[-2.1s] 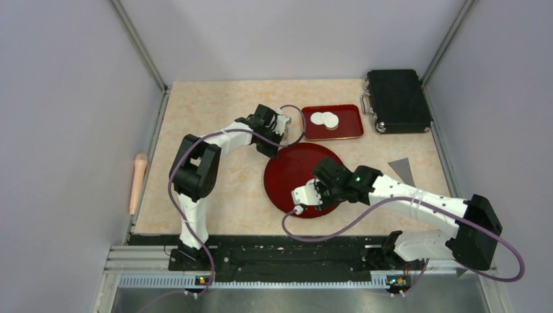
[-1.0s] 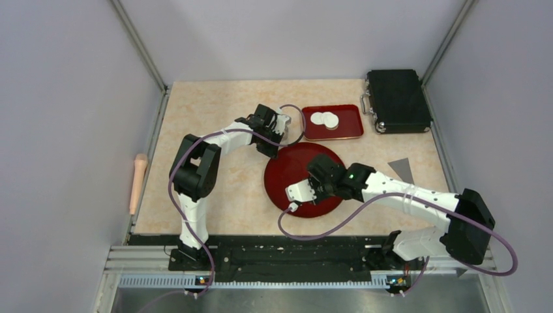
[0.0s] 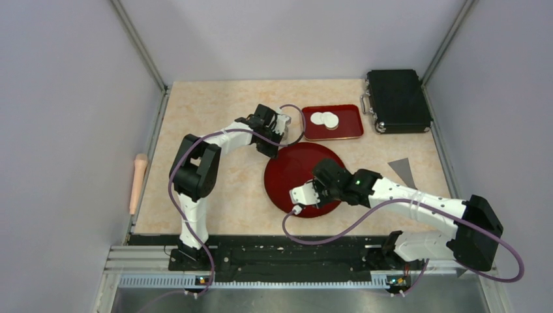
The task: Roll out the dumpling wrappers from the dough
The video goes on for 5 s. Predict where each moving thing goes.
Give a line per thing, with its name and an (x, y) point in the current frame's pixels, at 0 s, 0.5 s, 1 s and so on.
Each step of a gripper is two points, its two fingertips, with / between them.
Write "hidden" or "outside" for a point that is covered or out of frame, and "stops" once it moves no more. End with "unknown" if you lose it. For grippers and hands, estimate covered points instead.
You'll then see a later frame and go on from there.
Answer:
robot's right gripper: (326, 191)/(324, 184) (327, 191)/(325, 185) (324, 190)/(322, 183) (321, 187)/(319, 180) (325, 192)/(323, 185) (328, 195)/(326, 188) (328, 197)/(326, 190) (330, 199)/(327, 192) (331, 201)/(328, 195) (330, 200)/(328, 193) (326, 197)/(324, 190)

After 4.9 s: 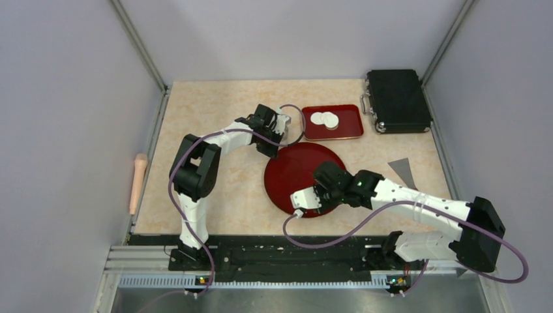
wooden dough roller: hidden hidden hidden (295, 179) (293, 177) (296, 179) hidden (307, 185) (307, 166) (310, 161) (314, 177)
robot's right gripper: (327, 198)/(325, 191) (321, 192)/(319, 185) (312, 184)/(310, 177) (307, 179)/(306, 173) (304, 175)/(303, 169) (310, 183)/(309, 176) (319, 193)/(317, 186) (319, 189)/(319, 182) (316, 167)/(319, 161) (318, 162)/(321, 161) (320, 179)/(323, 179)

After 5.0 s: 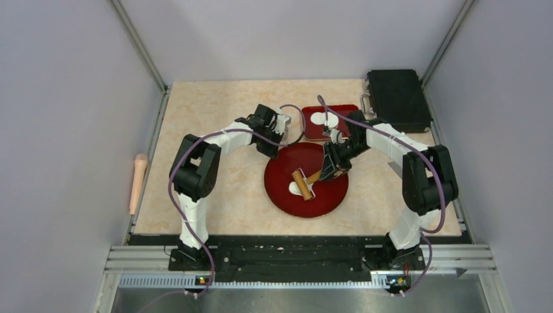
wooden dough roller: (314, 179) (317, 178) (320, 176) (311, 178) (306, 180) (313, 179) (320, 178) (324, 177) (327, 176) (334, 170) (344, 157)
robot's left gripper: (276, 158)/(276, 158) (276, 158)/(276, 158) (276, 158)/(276, 158) (276, 158)/(276, 158) (276, 158)/(276, 158) (276, 158)/(276, 158) (276, 158)/(276, 158) (277, 158)/(277, 158) (280, 157)/(280, 157) (280, 157)/(280, 157) (263, 150)/(279, 157)
robot's right gripper: (320, 179)/(324, 179) (324, 177)/(328, 178) (326, 175)/(331, 176) (317, 178)/(322, 177) (312, 180)/(317, 179) (323, 178)/(329, 179) (332, 178)/(339, 180) (337, 181)/(347, 182) (349, 175)/(354, 174) (356, 166)/(362, 164) (354, 153)/(360, 151)

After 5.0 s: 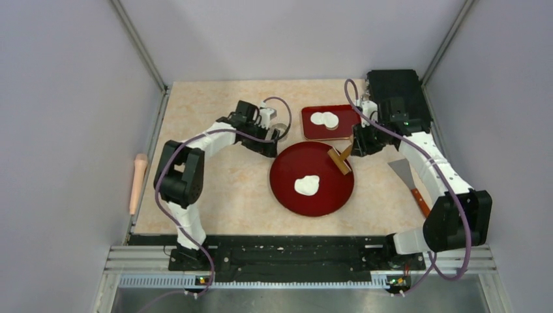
wooden dough roller: (345, 156) (338, 144) (325, 148) (324, 150) (323, 153) (322, 159) (323, 157) (326, 160) (325, 164) stops
robot's left gripper: (261, 149)/(278, 156) (289, 127)/(298, 142) (313, 157)/(313, 174) (310, 154)/(307, 172) (305, 140)/(306, 159) (307, 138)/(309, 156) (312, 159)/(312, 165) (313, 166)/(312, 171) (314, 172)/(313, 176) (309, 170)/(309, 176) (272, 129)/(281, 142)
robot's right gripper: (353, 153)/(359, 150) (340, 148)/(345, 145) (332, 152)/(334, 149) (333, 153)/(335, 150) (334, 160)/(336, 156) (333, 165)/(335, 162) (333, 161)/(334, 157) (333, 162)/(338, 148) (329, 159)/(333, 148) (327, 161)/(328, 156) (328, 164)/(331, 159)

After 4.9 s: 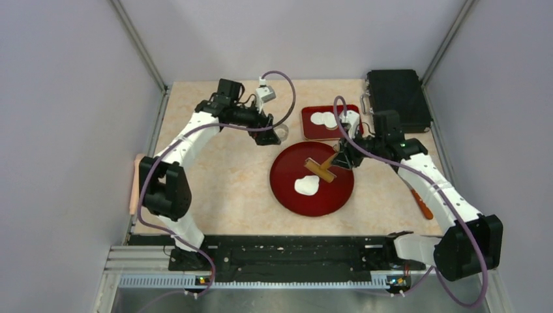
wooden dough roller: (327, 165) (320, 168) (313, 170) (309, 172) hidden hidden (308, 181) hidden hidden hidden hidden
robot's left gripper: (273, 128)/(281, 142) (265, 146)/(278, 154) (276, 156)/(283, 161) (281, 157)/(281, 157) stops
robot's right gripper: (330, 162)/(333, 157) (314, 174)/(317, 168) (311, 174)/(313, 167) (309, 176)/(311, 169) (310, 183)/(312, 176) (308, 178)/(309, 171) (310, 185)/(311, 178) (308, 178)/(310, 171) (311, 191)/(312, 183) (312, 195)/(311, 187) (312, 197)/(311, 190)

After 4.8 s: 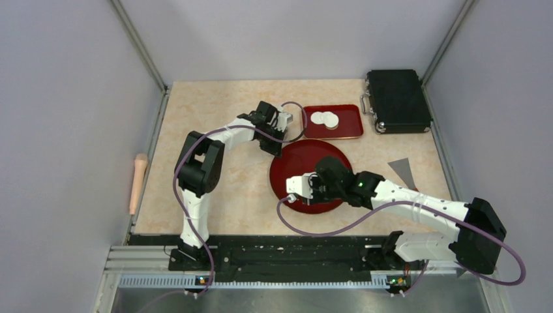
robot's right gripper: (312, 197)/(311, 189) (312, 198)/(311, 190) (312, 200)/(311, 192) (315, 206)/(314, 198) (318, 190)/(318, 182) (310, 191)/(310, 183) (305, 181)/(305, 173) (307, 189)/(307, 181) (309, 195)/(308, 187) (310, 200)/(309, 193) (313, 202)/(312, 194)

